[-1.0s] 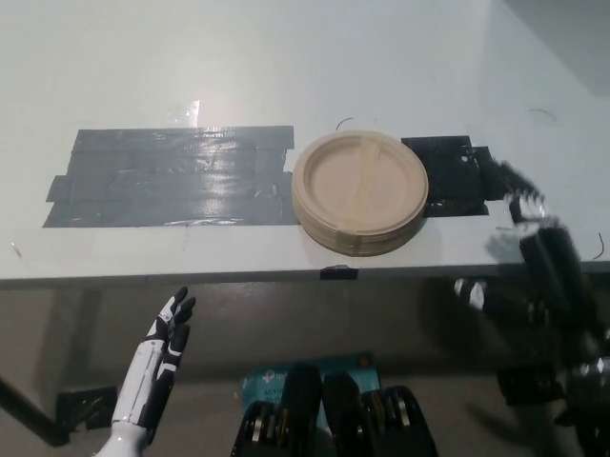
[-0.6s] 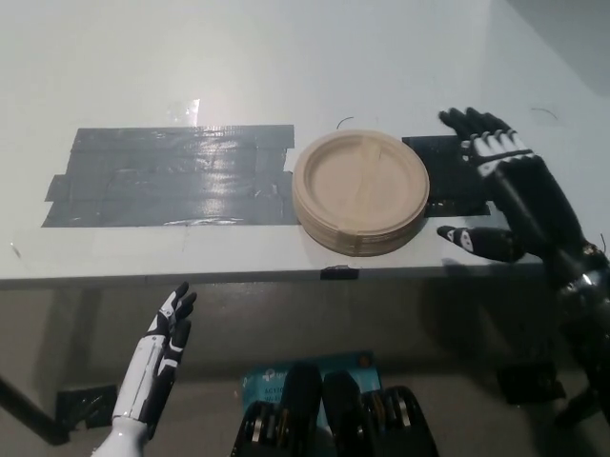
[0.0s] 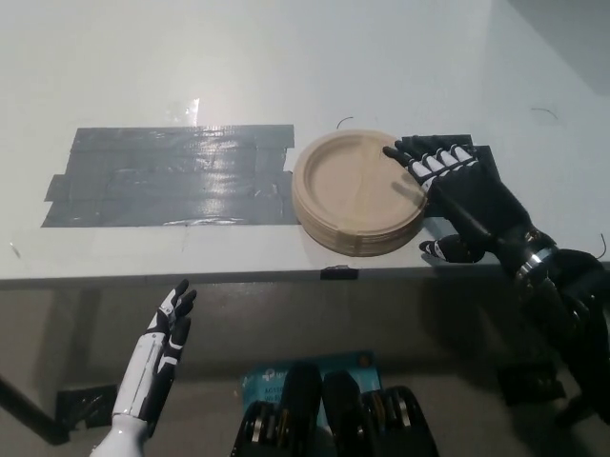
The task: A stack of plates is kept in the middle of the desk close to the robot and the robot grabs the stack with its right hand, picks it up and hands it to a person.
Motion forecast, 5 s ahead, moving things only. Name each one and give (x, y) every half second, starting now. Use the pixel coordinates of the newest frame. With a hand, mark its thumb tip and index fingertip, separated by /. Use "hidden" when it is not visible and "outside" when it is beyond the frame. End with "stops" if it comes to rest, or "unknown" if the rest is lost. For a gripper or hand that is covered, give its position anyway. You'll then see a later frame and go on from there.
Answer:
stack of tan paper plates: (360, 192) (360, 192) (360, 192) (341, 183) (327, 171) (329, 147) (343, 114) (351, 109) (347, 113) (335, 92) (328, 81)
left robot hand: (186, 318)/(194, 291) (186, 316)/(194, 289) (187, 312)/(195, 285) (186, 310)/(195, 282) (187, 307)/(196, 279) (188, 300)/(197, 273) (189, 293)/(198, 266) (189, 294)/(197, 267) (189, 305)/(197, 277) stops
right robot hand: (420, 247)/(384, 149) (420, 256)/(378, 166) (409, 243)/(371, 161) (392, 231)/(356, 161) (377, 216)/(349, 164) (359, 193)/(345, 147) (341, 164)/(348, 121) (348, 160)/(356, 118) (343, 162)/(351, 119) (334, 140)/(336, 89) (341, 155)/(327, 73)
human hand: outside outside outside outside outside outside outside (333, 38)/(317, 41) (347, 25)/(317, 61) (333, 19)/(312, 50) (330, 66)/(300, 61)

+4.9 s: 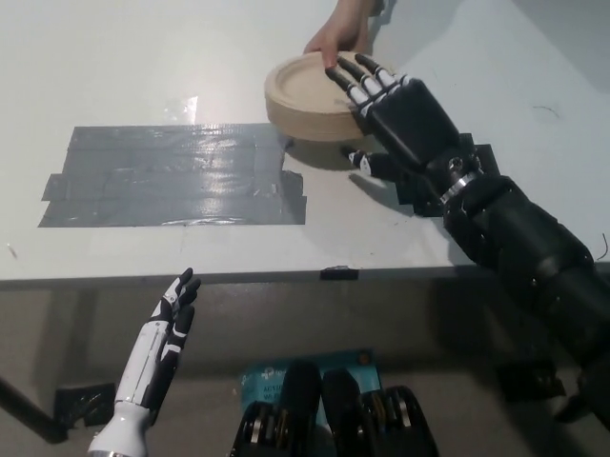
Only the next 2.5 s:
stack of tan paper plates: (328, 96) (329, 20) hidden hidden hidden hidden
left robot hand: (190, 307)/(198, 279) (191, 306)/(198, 279) (191, 307)/(199, 281) (191, 308)/(199, 284) (196, 320)/(200, 296) (214, 336)/(203, 309)
right robot hand: (341, 149)/(327, 70) (341, 176)/(328, 83) (356, 198)/(354, 88) (386, 341)/(407, 219) (396, 399)/(446, 289) (396, 401)/(448, 302)

